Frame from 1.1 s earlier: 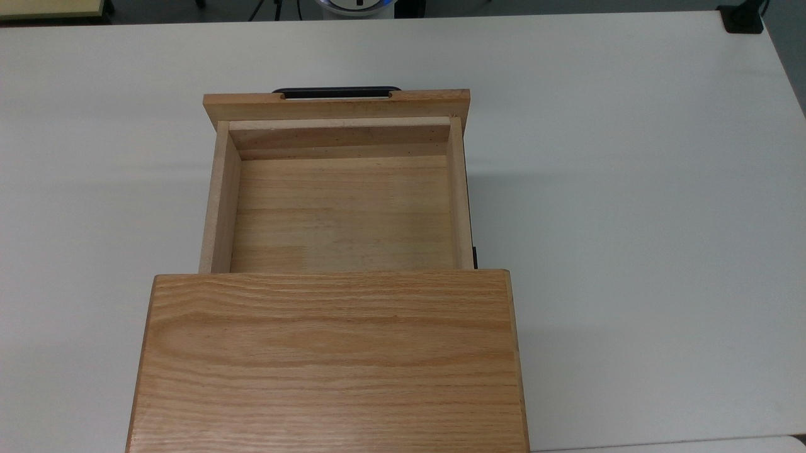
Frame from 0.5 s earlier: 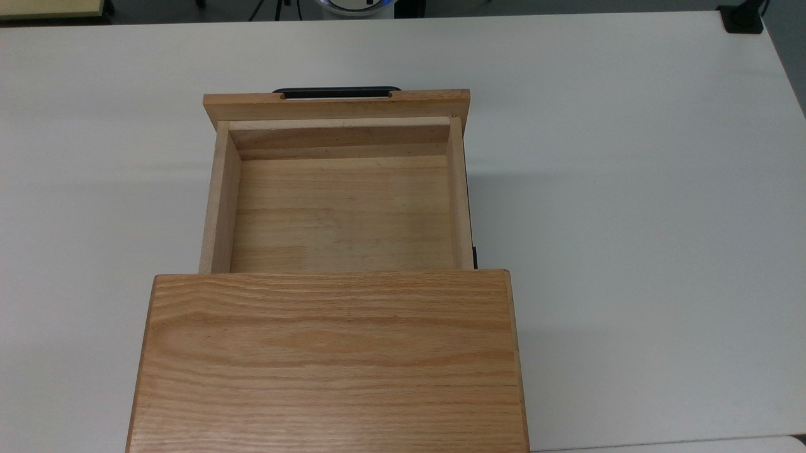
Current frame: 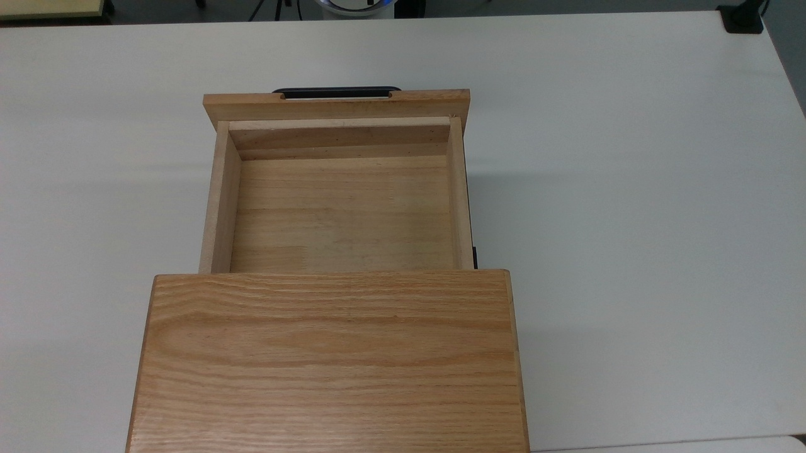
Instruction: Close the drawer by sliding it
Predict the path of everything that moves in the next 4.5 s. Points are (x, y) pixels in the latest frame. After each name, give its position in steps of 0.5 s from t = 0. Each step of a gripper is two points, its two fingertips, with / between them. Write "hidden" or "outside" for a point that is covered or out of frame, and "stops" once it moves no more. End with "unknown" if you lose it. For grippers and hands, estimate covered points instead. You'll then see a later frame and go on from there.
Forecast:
wooden drawer with black handle: (336, 204) (336, 204) (336, 215) (335, 259) (335, 314) (334, 362) (333, 375) stops
gripper: (293, 2)/(368, 1) (322, 31)/(357, 28) (358, 102)/(361, 102) (346, 143)/(347, 144) (315, 202)/(316, 202) (302, 248)/(302, 248) (297, 264)/(298, 265) (259, 193)/(293, 214) (298, 3)/(360, 36) outside

